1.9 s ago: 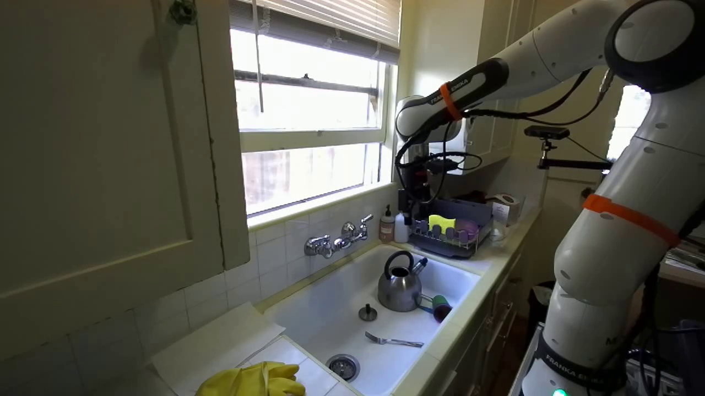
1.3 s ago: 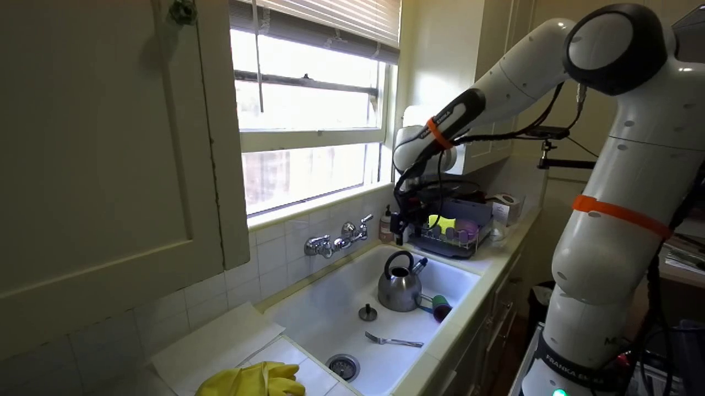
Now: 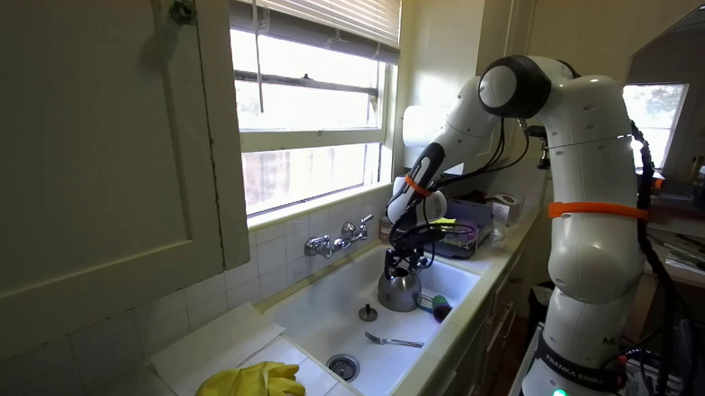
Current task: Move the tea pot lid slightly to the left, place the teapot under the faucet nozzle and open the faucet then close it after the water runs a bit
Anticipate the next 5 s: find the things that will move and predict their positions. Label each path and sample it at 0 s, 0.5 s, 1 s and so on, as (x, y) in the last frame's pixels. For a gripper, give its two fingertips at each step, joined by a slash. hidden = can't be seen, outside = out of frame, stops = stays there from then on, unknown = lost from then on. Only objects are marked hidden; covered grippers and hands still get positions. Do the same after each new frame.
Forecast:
metal teapot lid: (368, 314) (368, 314) (368, 314) (368, 314) (368, 314) (368, 314) (365, 314) (351, 324) (337, 338) (329, 350) (328, 351)
gripper: (414, 269)/(395, 276) (398, 277)/(380, 285) (391, 288)/(374, 296) (390, 287)/(372, 296) (380, 299)/(363, 308) (374, 304)/(361, 311) (367, 308)/(363, 310) (352, 316)/(349, 318) (336, 332)/(334, 336) (328, 342)/(325, 349) (340, 331)/(333, 348)

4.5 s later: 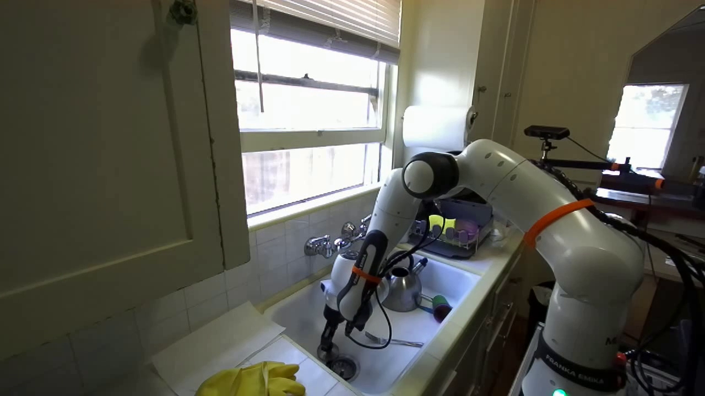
gripper: (328, 341)/(325, 349) (342, 331)/(334, 348) (364, 324)/(355, 341) (380, 301)/(370, 316) (383, 266)/(373, 279) (376, 233)/(364, 244) (363, 224)/(347, 232) (355, 229)/(337, 235) (349, 240)/(331, 245) (354, 245)/(335, 249) (368, 246)/(349, 252)

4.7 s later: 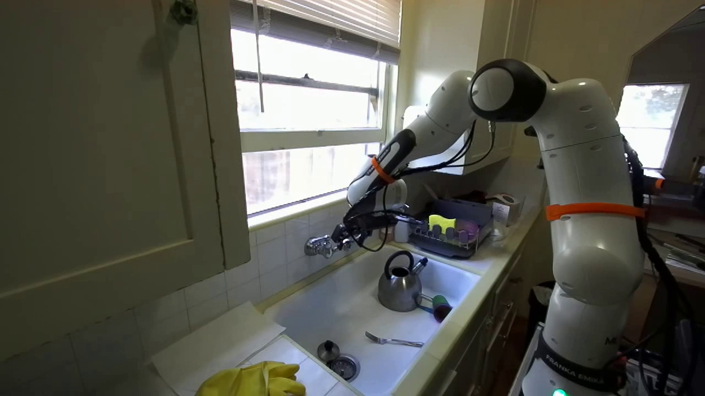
gripper: (359, 246)/(340, 251) (377, 245)/(358, 252) (383, 244)/(364, 251) (387, 243)/(369, 250) (388, 239)/(370, 245) (405, 234)/(386, 238) (427, 233)/(405, 233) (419, 246)/(397, 244) (415, 252)/(394, 248) (409, 256)/(393, 253) (400, 255)/(395, 254)

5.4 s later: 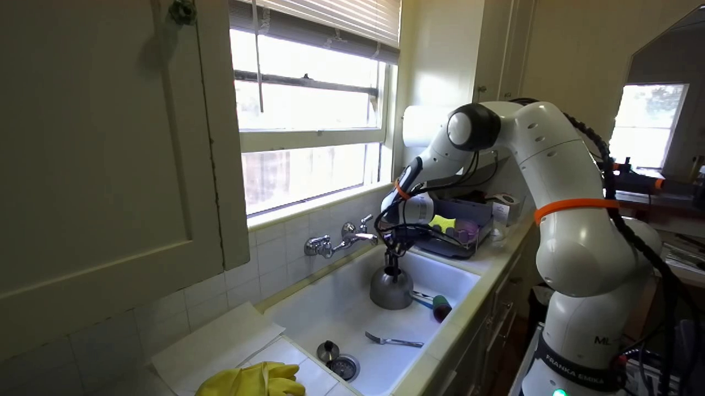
steel teapot with black handle: (392, 285) (386, 291) (377, 298) (373, 303) (371, 306) stops
gripper: (398, 257)/(393, 257) (394, 261)/(389, 261) (384, 266)/(380, 267) (382, 270)/(378, 271) (381, 273)/(377, 273) (377, 274)/(373, 274) (379, 273)/(375, 273) (378, 273)/(373, 272) (383, 267)/(365, 265) (389, 265)/(368, 264) (408, 270)/(387, 273)

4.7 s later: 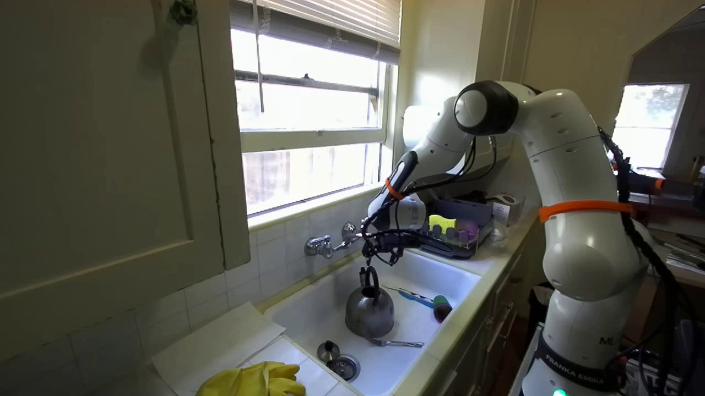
gripper: (390, 265)/(369, 265) (415, 267)/(395, 271) (420, 252)/(402, 259) (417, 235)/(397, 239) (408, 224)/(388, 226) (408, 225)/(388, 226) (412, 215)/(392, 216) (396, 208)/(377, 211) (390, 209)/(371, 212) (386, 209)/(368, 213) (384, 211)/(367, 215)

